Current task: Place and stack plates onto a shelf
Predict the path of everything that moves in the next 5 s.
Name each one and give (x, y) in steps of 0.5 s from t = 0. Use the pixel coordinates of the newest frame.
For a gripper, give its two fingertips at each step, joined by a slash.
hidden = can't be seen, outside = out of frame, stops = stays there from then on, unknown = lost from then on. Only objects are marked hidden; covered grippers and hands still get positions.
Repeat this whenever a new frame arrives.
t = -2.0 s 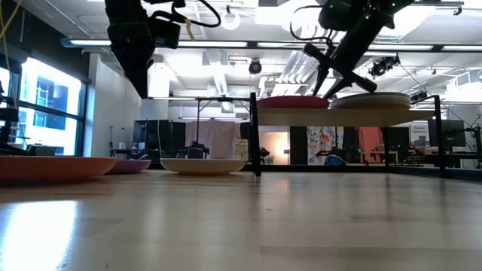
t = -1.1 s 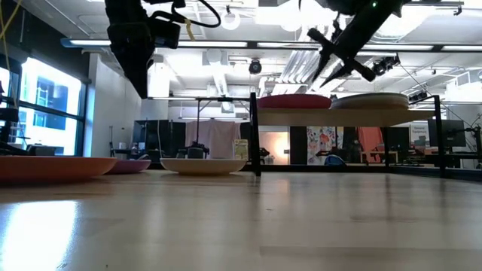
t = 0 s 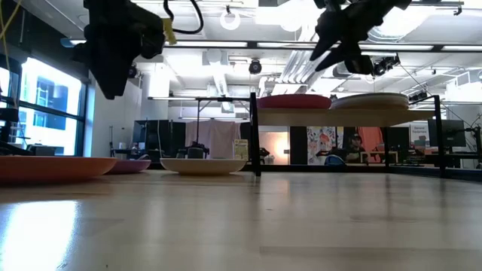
orange plate: (34, 169) (34, 169) (34, 169) (36, 164) (41, 151) (65, 122) (154, 90) (195, 79) (190, 50) (197, 45) (206, 41)
robot's left gripper: (112, 98)/(119, 96) (96, 127)/(105, 127) (85, 157)/(93, 161) (79, 171)/(86, 176) (65, 170)/(65, 170) (82, 116)/(82, 116) (135, 85)/(134, 85) (165, 76)/(165, 76) (164, 48)/(164, 48) (159, 41)/(159, 41) (168, 40)/(168, 40)
robot's right gripper: (311, 62)/(315, 69) (315, 62)/(318, 70) (316, 63)/(319, 70) (316, 63)/(320, 70) (317, 62)/(320, 70) (317, 62)/(319, 70) (302, 53)/(305, 61) (279, 26)/(281, 33) (265, 18)/(268, 25) (248, 37)/(252, 42) (241, 45)/(245, 50)

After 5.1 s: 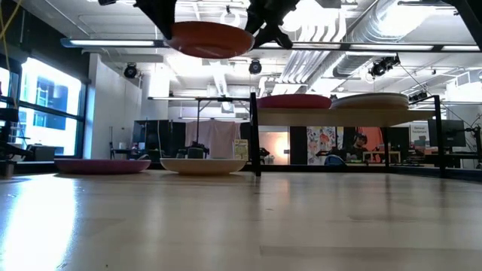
orange plate: (209, 40) (212, 41) (216, 40) (219, 51) (241, 60) (262, 68) (282, 76) (290, 81) (291, 85) (293, 91) (295, 95)
robot's left gripper: (172, 39)/(172, 39) (177, 40)/(177, 40) (182, 39)/(181, 39) (180, 45)/(175, 47) (170, 44)/(163, 48) (162, 45)/(158, 48) (157, 55)/(156, 57) (161, 57)/(162, 60) stops
robot's right gripper: (241, 46)/(245, 50) (248, 51)/(252, 55) (250, 54)/(251, 54) (252, 56)/(252, 56) (266, 66)/(266, 66) (284, 75)/(284, 75) (306, 80)/(306, 80) (309, 82)/(309, 82) (308, 91)/(308, 91) (308, 98)/(308, 98) (307, 100)/(307, 100)

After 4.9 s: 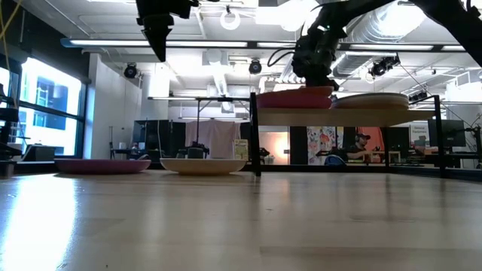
purple plate: (102, 166) (102, 166) (102, 166) (102, 166) (102, 166) (102, 166) (102, 166) (102, 166) (106, 158) (111, 146) (116, 134)
robot's left gripper: (161, 59)/(163, 61) (161, 59)/(163, 61) (161, 59)/(163, 61) (164, 60)/(166, 61) (155, 83)/(158, 84) (119, 118)/(124, 119) (113, 142)/(118, 144) (103, 159)/(108, 161) (99, 164)/(102, 166) (100, 165)/(100, 165) (111, 138)/(111, 138)
robot's right gripper: (308, 100)/(308, 100) (305, 99)/(307, 100) (306, 95)/(308, 98) (309, 96)/(311, 97) (290, 65)/(292, 68) (280, 53)/(281, 56) stops

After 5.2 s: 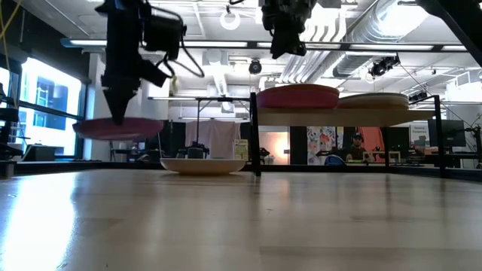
purple plate: (118, 129) (172, 88) (204, 76) (223, 67) (225, 66) (228, 64) (236, 67) (257, 73) (280, 77) (278, 75) (278, 61)
robot's left gripper: (118, 124)/(118, 124) (153, 89)/(153, 89) (172, 77)/(172, 77) (187, 70)/(187, 70) (189, 67)/(189, 67) (193, 66)/(193, 66) (196, 64)/(191, 69) (191, 62)/(189, 67) (188, 69)/(187, 74) (186, 75)/(186, 78) (184, 77)/(184, 80)
robot's right gripper: (274, 54)/(275, 57) (269, 60)/(271, 63) (257, 54)/(262, 60) (253, 57)/(259, 63) (254, 61)/(260, 67) (257, 64)/(258, 65) (260, 66)/(260, 66) (281, 73)/(281, 73) (306, 80)/(306, 80) (301, 81)/(301, 81) (298, 67)/(298, 67)

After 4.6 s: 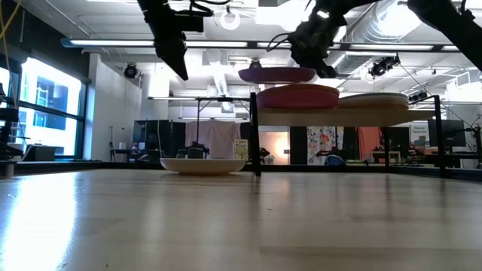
purple plate: (277, 75) (278, 58) (304, 68) (305, 77) (295, 83) (292, 87) (294, 90) (297, 90) stops
robot's right gripper: (300, 81)/(300, 81) (301, 65)/(301, 65) (329, 68)/(329, 68) (331, 82)/(331, 82) (324, 84)/(324, 84) (320, 92)/(320, 92) (321, 92)/(322, 93) (325, 91)/(330, 94) (328, 82)/(333, 86) (335, 76)/(341, 80) (320, 60)/(326, 66)

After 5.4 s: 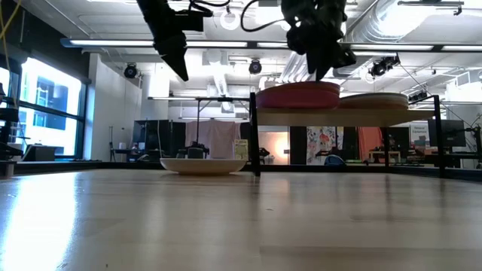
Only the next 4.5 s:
cream plate: (203, 166) (203, 166) (203, 166) (203, 166) (203, 166) (202, 165) (198, 160) (193, 152) (188, 142) (178, 116)
robot's left gripper: (186, 77)/(187, 80) (186, 77)/(187, 80) (176, 93)/(179, 94) (156, 123)/(163, 123) (156, 145)/(164, 145) (157, 169)/(165, 169) (161, 169)/(164, 169) (163, 169)/(164, 169) (163, 149)/(163, 149) (154, 113)/(154, 113)
robot's right gripper: (313, 73)/(319, 78) (306, 85)/(311, 89) (305, 79)/(310, 84) (304, 73)/(309, 79) (303, 73)/(308, 79) (303, 73)/(308, 79) (303, 73)/(308, 78) (303, 73)/(307, 78) (301, 73)/(305, 78) (277, 66)/(280, 71)

